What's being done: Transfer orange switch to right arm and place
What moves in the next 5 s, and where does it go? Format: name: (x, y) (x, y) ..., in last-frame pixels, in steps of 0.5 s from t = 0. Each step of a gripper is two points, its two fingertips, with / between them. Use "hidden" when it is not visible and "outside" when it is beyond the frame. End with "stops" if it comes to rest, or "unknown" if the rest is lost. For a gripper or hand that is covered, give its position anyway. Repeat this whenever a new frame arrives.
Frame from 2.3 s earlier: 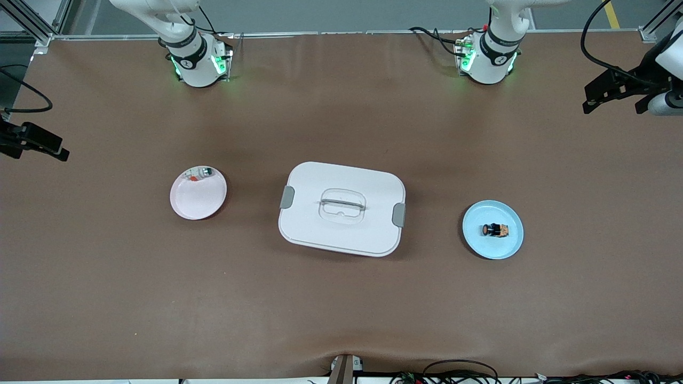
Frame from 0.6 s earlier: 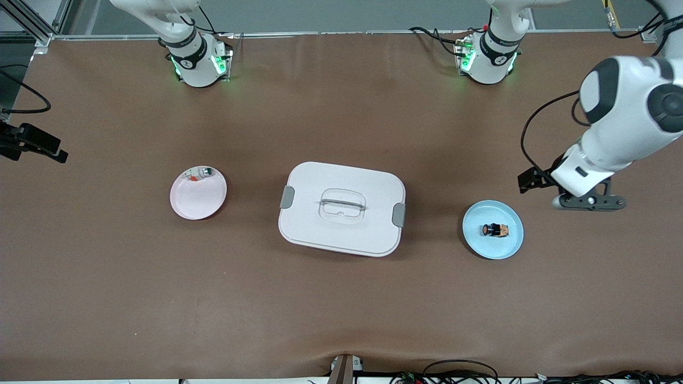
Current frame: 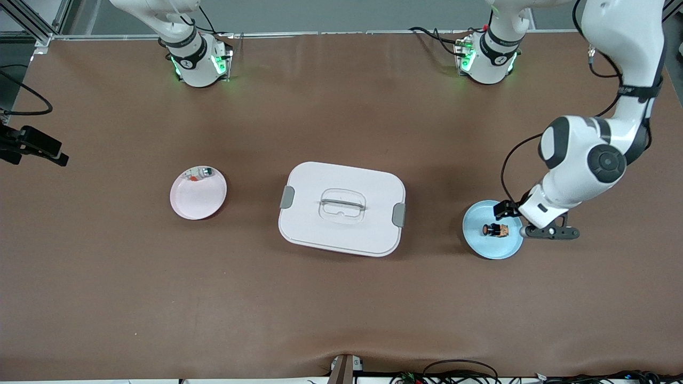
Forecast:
orange and black switch: (495, 229) (495, 229) (496, 229) (498, 228) (496, 220) (486, 196) (441, 172) (386, 148) (343, 139) (328, 141) (320, 143)
robot's left gripper: (499, 218)/(530, 219) (490, 225)/(518, 226) (484, 230)/(511, 231) (486, 233)/(506, 234) (498, 228)/(520, 229) (483, 202)/(507, 197) (434, 180)/(456, 169) (376, 156)/(393, 136) (332, 157)/(341, 132) (318, 163)/(322, 136) (311, 167)/(314, 141)
robot's right gripper: (21, 160)/(65, 162) (20, 160)/(64, 162) (19, 161)/(64, 162) (19, 161)/(63, 162) (19, 161)/(63, 162) (19, 160)/(63, 161) (18, 155)/(63, 157) (78, 157)/(111, 160) (173, 173)/(199, 177) (226, 166)/(248, 168) (276, 144)/(300, 138)

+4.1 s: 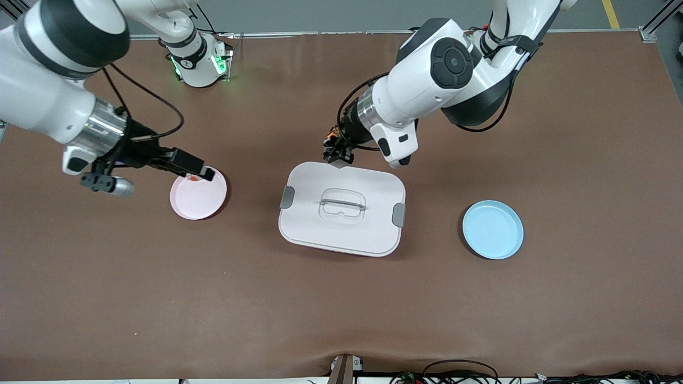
orange and black switch: (334, 139) (326, 141) (318, 144) (313, 146) (312, 147) (311, 150) (311, 156) (291, 166) (260, 179) (231, 190) (209, 193)
robot's left gripper: (327, 158)/(334, 133) (317, 164)/(321, 138) (310, 167)/(313, 141) (308, 165)/(311, 139) (307, 164)/(311, 138) (307, 164)/(310, 138) (311, 171)/(316, 136) (358, 181)/(370, 149) (443, 182)/(467, 153) (500, 178)/(536, 159) (536, 158)/(581, 152)
robot's right gripper: (188, 173)/(213, 177) (242, 160)/(263, 160) (279, 142)/(304, 135) (291, 151)/(316, 142) (304, 156)/(326, 149) (316, 153)/(325, 151) (316, 155)/(325, 152) (303, 169)/(313, 164) (271, 178)/(280, 171) (225, 193)/(232, 184) (200, 204)/(205, 194)

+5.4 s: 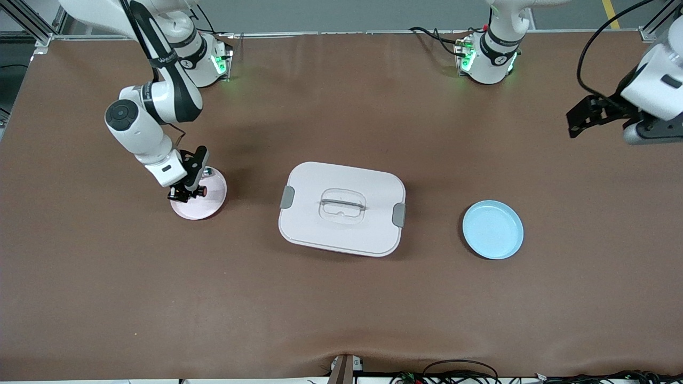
robot's left gripper: (573, 134)/(623, 131) (595, 122)/(646, 116) (603, 125)/(651, 118) (602, 127)/(650, 121) (604, 128)/(652, 121) (601, 131)/(648, 125) (596, 132)/(644, 126) (596, 132)/(643, 126) (595, 132)/(642, 126) (589, 130)/(637, 126) (586, 123)/(632, 119)
robot's right gripper: (192, 198)/(195, 189) (183, 197)/(186, 187) (191, 195)/(194, 186) (197, 198)/(199, 189) (201, 201)/(204, 192) (200, 204)/(205, 190) (199, 209)/(207, 184) (192, 209)/(200, 181) (143, 212)/(155, 181) (87, 196)/(113, 165) (65, 180)/(104, 159)

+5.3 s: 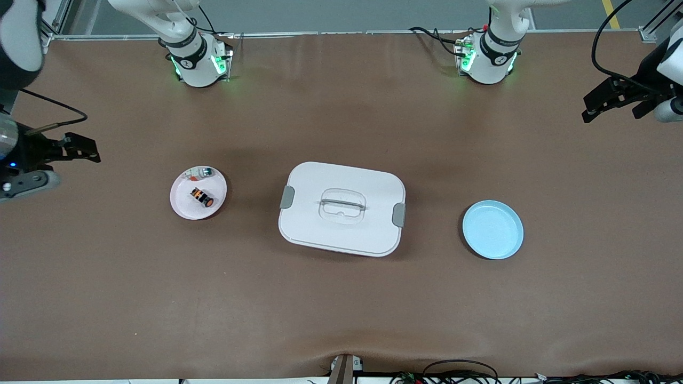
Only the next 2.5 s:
robot's right gripper: (54, 171)/(97, 159) (39, 166)/(82, 164) (27, 154)/(72, 152) (25, 147)/(70, 145) (25, 139)/(69, 137) (24, 136)/(69, 134)

